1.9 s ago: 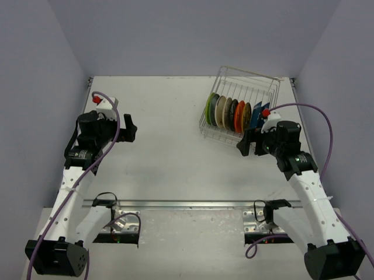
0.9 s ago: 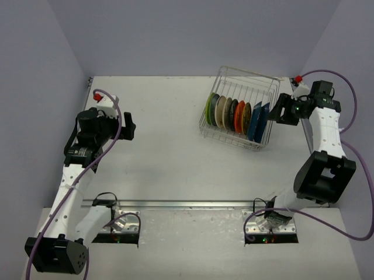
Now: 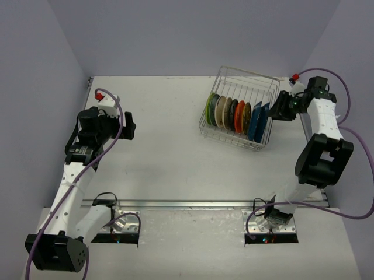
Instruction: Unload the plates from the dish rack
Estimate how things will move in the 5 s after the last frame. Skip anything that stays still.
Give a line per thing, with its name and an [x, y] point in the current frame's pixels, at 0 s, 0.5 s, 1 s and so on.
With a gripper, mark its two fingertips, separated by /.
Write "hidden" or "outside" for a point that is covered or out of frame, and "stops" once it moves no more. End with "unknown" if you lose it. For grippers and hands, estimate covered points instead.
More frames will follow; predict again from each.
dark blue leaf-shaped plate: [262, 122] [262, 122] [262, 122] [265, 122] [267, 120] [274, 109] [248, 101] [209, 132] [192, 147] [181, 150] [179, 143]
robot's left gripper: [115, 120]/[135, 126] [115, 121]/[136, 126] [115, 121]/[135, 127] [115, 121]/[135, 127] [115, 122]/[136, 127] [115, 122]/[136, 128] [114, 114]/[135, 119] [127, 105]/[145, 115] [155, 130]/[166, 141] [161, 138]/[169, 145] [163, 141]/[164, 141]
robot's right gripper: [266, 115]/[272, 117] [263, 116]/[267, 118] [260, 117]/[261, 118] [266, 118]/[266, 118] [270, 114]/[270, 115] [277, 101]/[278, 102] [254, 102]/[255, 102] [214, 141]/[214, 140] [203, 157]/[203, 157] [193, 157]/[193, 156] [191, 152]/[191, 152]

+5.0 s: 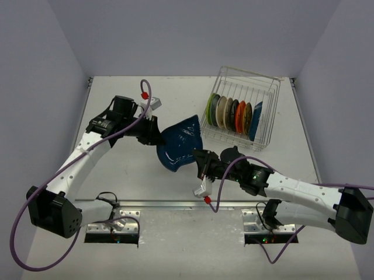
dark blue leaf-shaped plate: [180, 143] [168, 133] [138, 101] [133, 97] [130, 95] stops
robot's left gripper: [164, 142]/[165, 142] [157, 135]/[158, 135] [126, 106]/[126, 106] [121, 101]/[121, 101] [118, 98]/[119, 97] [111, 97]/[121, 94] [89, 61]/[106, 61] [105, 85]/[123, 91] [104, 89]/[123, 95] [106, 92]/[124, 97] [106, 92]/[124, 97]
robot's right gripper: [192, 153]/[192, 152] [193, 149]/[186, 140] [195, 141]/[191, 125] [208, 137]/[210, 116] [218, 135]/[225, 114] [222, 124]/[237, 105] [255, 116]/[272, 116] [257, 110]/[266, 115] [256, 110]/[262, 114] [251, 116]/[254, 118] [254, 115]/[255, 116]

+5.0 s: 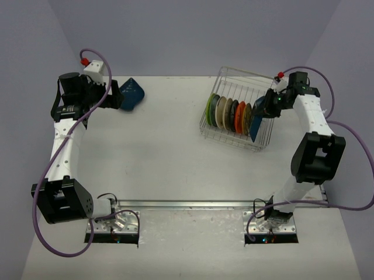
dark blue leaf-shaped plate: [257, 118] [262, 97] [203, 140] [196, 157] [183, 158] [181, 157] [176, 155] [148, 110] [130, 96] [125, 90] [126, 91]
robot's left gripper: [106, 92]/[124, 97] [104, 90]/[124, 94] [115, 92]/[132, 99] [143, 131]/[152, 140] [159, 148]/[165, 156] [165, 148]/[168, 152] [167, 151]/[168, 151] [135, 106]/[135, 106] [116, 95]/[116, 95] [115, 88]/[115, 88] [116, 90]/[116, 90]
robot's right gripper: [254, 114]/[255, 115] [260, 97]/[262, 98] [208, 150]/[207, 148] [202, 158]/[201, 157] [195, 159]/[194, 158] [194, 159]/[193, 158] [193, 159]/[189, 157] [198, 145]/[188, 138] [210, 151]/[201, 140] [212, 153]/[203, 141] [212, 155]/[203, 142]

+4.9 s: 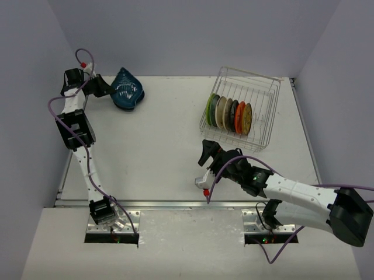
yellow patterned plate: [247, 118] [247, 118] [247, 118] [247, 118] [247, 118] [247, 118] [247, 115] [248, 102] [222, 120] [192, 141] [187, 142]
robot's left gripper: [116, 90]/[116, 90] [114, 90]/[115, 90] [110, 90]/[119, 89] [92, 74]/[106, 74] [97, 95]/[116, 98] [105, 106]/[122, 108] [107, 110]/[124, 111] [105, 106]/[125, 107] [113, 93]/[130, 95] [166, 118]/[172, 124] [172, 140]/[173, 141]
robot's right gripper: [212, 155]/[203, 142] [213, 155]/[204, 142] [213, 153]/[204, 140] [236, 112]/[251, 94] [254, 124]/[264, 123] [246, 113]/[255, 113] [241, 114]/[244, 114] [249, 111]/[249, 111] [230, 107]/[230, 107] [206, 156]/[206, 156] [199, 153]/[199, 153]

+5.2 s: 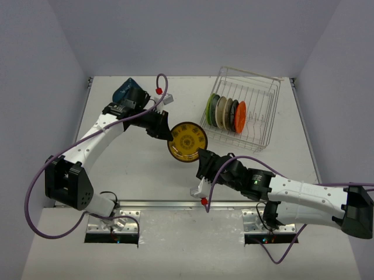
yellow patterned plate: [188, 142] [173, 107] [172, 103] [169, 99] stops
orange plate: [240, 117] [240, 117] [240, 117] [240, 117] [240, 117] [240, 117] [240, 117] [241, 116] [241, 105] [225, 101] [200, 145]
robot's left gripper: [172, 138]/[173, 138] [161, 103]/[161, 103] [160, 105]/[160, 105] [158, 104]/[159, 104] [155, 103]/[162, 101] [142, 69]/[152, 70] [142, 97]/[152, 96] [141, 97]/[153, 96] [140, 96]/[155, 95] [143, 90]/[156, 92] [166, 140]/[173, 145]
robot's right gripper: [201, 153]/[198, 151] [212, 149]/[206, 134] [222, 128]/[232, 107] [231, 118]/[249, 106] [232, 116]/[250, 108] [239, 110]/[247, 111] [236, 108]/[241, 108] [237, 112]/[237, 112] [248, 98]/[248, 98] [218, 124]/[218, 124] [207, 156]/[207, 156]

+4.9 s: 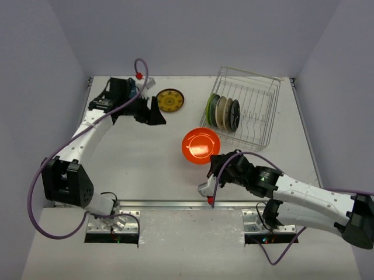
orange plate: [201, 146] [196, 143] [192, 142] [190, 142] [188, 142] [181, 116] [175, 106] [169, 96] stops
robot's left gripper: [159, 119]/[166, 123] [167, 142]/[172, 147] [162, 127]/[169, 131] [172, 136]/[173, 136] [176, 137]/[176, 137] [162, 95]/[162, 95] [159, 90]/[159, 90] [159, 95]/[160, 95] [153, 94]/[159, 92] [140, 76]/[149, 76] [142, 89]/[150, 89]
robot's right gripper: [211, 158]/[211, 158] [201, 153]/[201, 153] [202, 155]/[202, 155] [196, 159]/[196, 159] [199, 156]/[197, 153] [219, 134]/[225, 114] [234, 126]/[252, 121] [230, 120]/[247, 121] [230, 110]/[244, 114] [233, 108]/[242, 111] [231, 109]/[235, 110]

